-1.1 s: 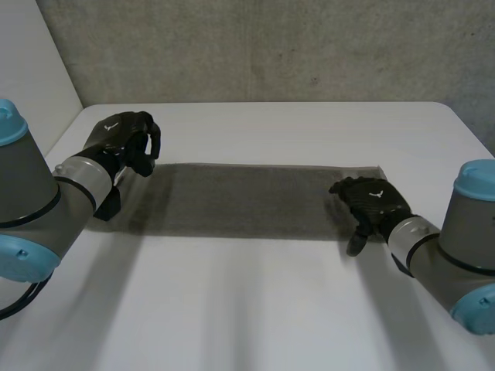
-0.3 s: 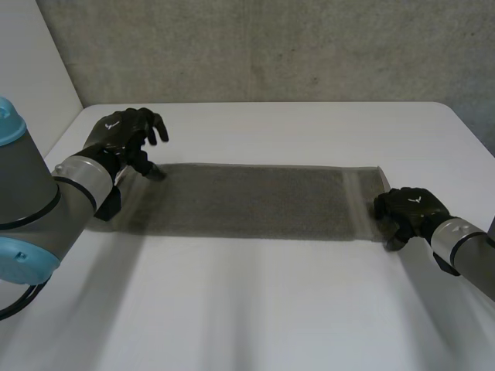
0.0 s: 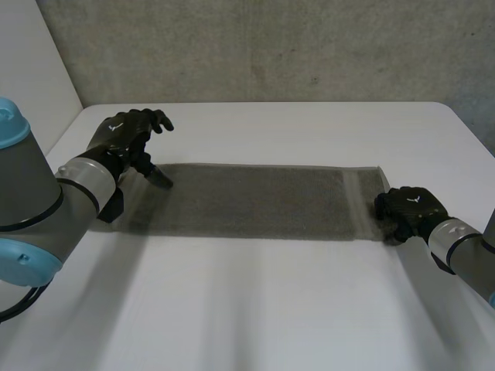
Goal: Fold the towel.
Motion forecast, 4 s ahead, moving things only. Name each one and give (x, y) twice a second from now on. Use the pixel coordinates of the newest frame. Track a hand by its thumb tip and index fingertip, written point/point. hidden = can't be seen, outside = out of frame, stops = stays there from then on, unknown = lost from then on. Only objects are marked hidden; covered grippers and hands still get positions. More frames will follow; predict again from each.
gray towel: (244, 201) (257, 202) (282, 209) (252, 211) (253, 212) (276, 219) (300, 228) (280, 230) (282, 231)
left hand: (170, 185)/(172, 129) (170, 186)/(171, 126) (168, 187)/(167, 113) (165, 185)/(163, 108) (163, 186)/(161, 109) (165, 188)/(163, 110) (170, 178)/(168, 98) (202, 183)/(201, 99) (247, 248)/(252, 175)
right hand: (388, 240)/(378, 217) (414, 218)/(410, 203) (382, 182)/(374, 169) (247, 196)/(233, 176) (312, 246)/(286, 207) (350, 236)/(336, 215) (331, 201)/(317, 177) (262, 258)/(239, 198) (319, 249)/(289, 186)

